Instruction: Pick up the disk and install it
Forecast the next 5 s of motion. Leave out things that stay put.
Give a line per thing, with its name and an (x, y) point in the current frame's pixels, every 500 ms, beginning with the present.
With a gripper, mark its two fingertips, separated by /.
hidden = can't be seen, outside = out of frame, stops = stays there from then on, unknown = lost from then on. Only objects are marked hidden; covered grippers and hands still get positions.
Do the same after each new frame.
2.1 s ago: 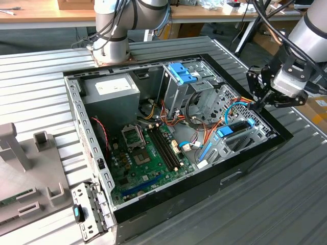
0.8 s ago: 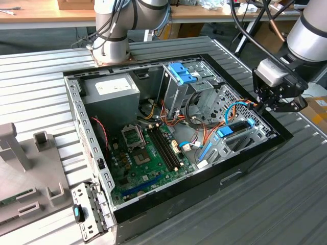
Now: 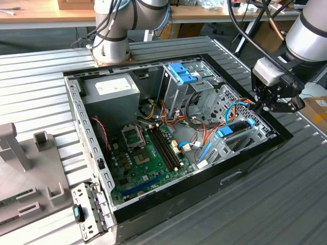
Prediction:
gripper: (259, 107)/(261, 109) (254, 110)/(256, 112) (250, 114)/(251, 116) (247, 116)/(249, 118) (245, 116)/(247, 118) (245, 116)/(246, 119) stops

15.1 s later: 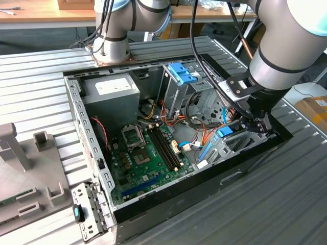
gripper: (237, 119)/(242, 126) (243, 111)/(248, 118) (250, 101)/(255, 109) (252, 98)/(257, 106) (249, 100)/(254, 107) (247, 99)/(252, 106) (244, 97)/(248, 104) (247, 95)/(251, 102) (247, 95)/(251, 102) (244, 96)/(249, 103) (247, 95)/(251, 103)

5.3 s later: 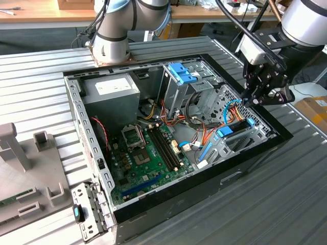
gripper: (247, 97)/(251, 104) (245, 98)/(250, 105) (245, 99)/(249, 106) (245, 98)/(249, 106) (253, 106)/(253, 106) (251, 102)/(251, 103) (250, 99)/(250, 99) (248, 97)/(250, 100) (244, 97)/(250, 106) (243, 98)/(250, 107) (246, 101)/(247, 103)

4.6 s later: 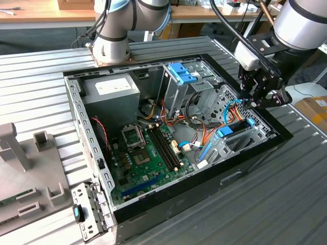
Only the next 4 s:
gripper: (243, 98)/(250, 107) (246, 102)/(246, 102) (246, 102)/(246, 102) (243, 105)/(244, 105) (243, 105)/(244, 106) (243, 106)/(243, 106) (246, 110)/(246, 111) (244, 113)/(245, 114) (242, 111)/(242, 111)

